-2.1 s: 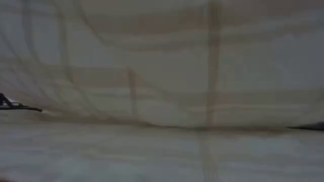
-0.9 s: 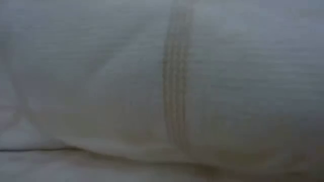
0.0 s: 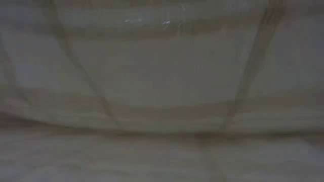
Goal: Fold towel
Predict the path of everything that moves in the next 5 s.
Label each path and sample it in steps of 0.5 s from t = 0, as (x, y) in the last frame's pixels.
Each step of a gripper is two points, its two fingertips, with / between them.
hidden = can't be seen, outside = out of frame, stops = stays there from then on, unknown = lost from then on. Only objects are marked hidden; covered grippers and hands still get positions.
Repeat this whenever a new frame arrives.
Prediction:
white towel with tan stripes: (162, 91) (162, 91) (162, 91) (162, 91) (162, 91) (162, 91) (160, 94) (157, 100) (157, 111) (160, 143) (160, 143)
robot's right gripper: outside outside outside outside outside outside outside (316, 65)/(316, 65) (313, 67)/(310, 68) (297, 79)/(288, 81) (323, 66)/(304, 76)

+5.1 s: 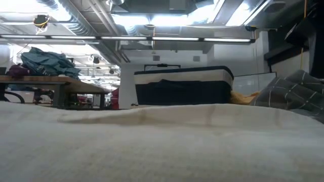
robot's left gripper: outside outside outside outside outside (14, 88)/(14, 94) (14, 94)/(14, 100) (48, 77)/(48, 78) (2, 80)/(2, 80) outside outside
robot's right gripper: (323, 62)/(303, 74) (319, 61)/(300, 73) (317, 61)/(298, 72) (317, 61)/(298, 72) (317, 61)/(298, 72) (317, 61)/(298, 72) (317, 61)/(298, 72) (290, 62)/(277, 71) (273, 65)/(261, 75) (315, 128)/(290, 129) (310, 127)/(284, 130)

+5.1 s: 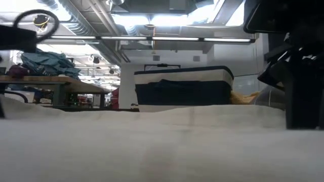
white towel with tan stripes: (159, 145) (159, 145) (160, 145) (160, 145) (146, 142) (129, 137) (116, 134) (104, 130) (94, 128) (86, 128) (83, 127)
robot's left gripper: (3, 121)/(3, 121) (58, 104)/(59, 105) (83, 81)/(83, 81) (28, 90)/(28, 90) (29, 119)/(29, 119) (56, 109)/(56, 109) (73, 72)/(73, 72) (94, 93)/(94, 93) (21, 127)/(20, 128) (2, 115)/(0, 115) outside
robot's right gripper: (302, 125)/(278, 129) (257, 112)/(244, 114) (209, 90)/(204, 97) (221, 106)/(214, 103) (235, 111)/(225, 109) (201, 88)/(194, 92) (185, 72)/(180, 72) (199, 92)/(194, 89) (199, 93)/(194, 90) (202, 94)/(194, 90) (205, 95)/(186, 87)

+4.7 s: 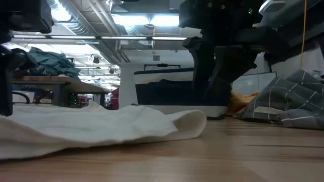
white towel with tan stripes: (83, 127) (83, 127) (83, 127) (83, 127) (83, 127) (83, 127) (79, 127) (84, 127) (100, 94) (101, 65) (100, 72)
robot's left gripper: (8, 112)/outside outside outside outside outside outside outside outside outside outside outside
robot's right gripper: (204, 95)/(192, 90) (191, 89)/(170, 78) (203, 116)/(175, 104) (192, 123)/(166, 108) (183, 120)/(157, 103) (179, 122)/(153, 105) (170, 116)/(160, 110) (175, 117)/(174, 117) (196, 81)/(196, 81) (265, 25)/(265, 25) (182, 13)/(182, 13)

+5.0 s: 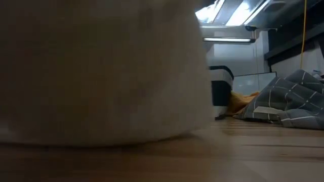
white towel with tan stripes: (100, 72) (85, 72) (82, 77) (83, 92) (80, 101) (73, 101) (65, 101) (63, 101) (63, 101) (64, 100) (66, 97)
robot's left gripper: outside outside (25, 67)/(25, 67) (48, 74)/(48, 74) (32, 93)/(34, 94) (23, 89)/(25, 90) (30, 69)/(30, 70) (30, 69)/(30, 69) (30, 70)/(30, 70) (32, 69)/(33, 70) (41, 56)/(42, 56)
robot's right gripper: (182, 13)/(182, 13) (146, 33)/(146, 33) (139, 59)/(139, 59) (134, 62)/(134, 62) (133, 86)/(134, 86) (135, 85)/(138, 82) (131, 86)/(133, 84) (125, 84)/(126, 83) (123, 82)/(123, 81) (123, 101)/(122, 99) (130, 119)/(130, 119)

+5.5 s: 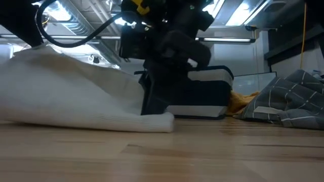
white towel with tan stripes: (67, 95) (76, 103) (85, 113) (86, 114) (84, 115) stops
robot's left gripper: (44, 49)/(44, 49) (45, 51)/(45, 51) (44, 54)/(44, 56) (41, 79)/(40, 81) (59, 88)/(58, 91) (77, 84)/(77, 85) (98, 78)/(99, 81) (68, 88)/(68, 94) (51, 68)/(47, 73) (14, 38)/outside outside
robot's right gripper: (157, 131)/(152, 131) (162, 126)/(156, 128) (165, 126)/(159, 128) (165, 125)/(159, 128) (146, 119)/(143, 124) (141, 117)/(139, 123) (142, 115)/(140, 122) (141, 116)/(139, 122) (130, 78)/(132, 88) (129, 43)/(135, 54) (108, 13)/(124, 33)

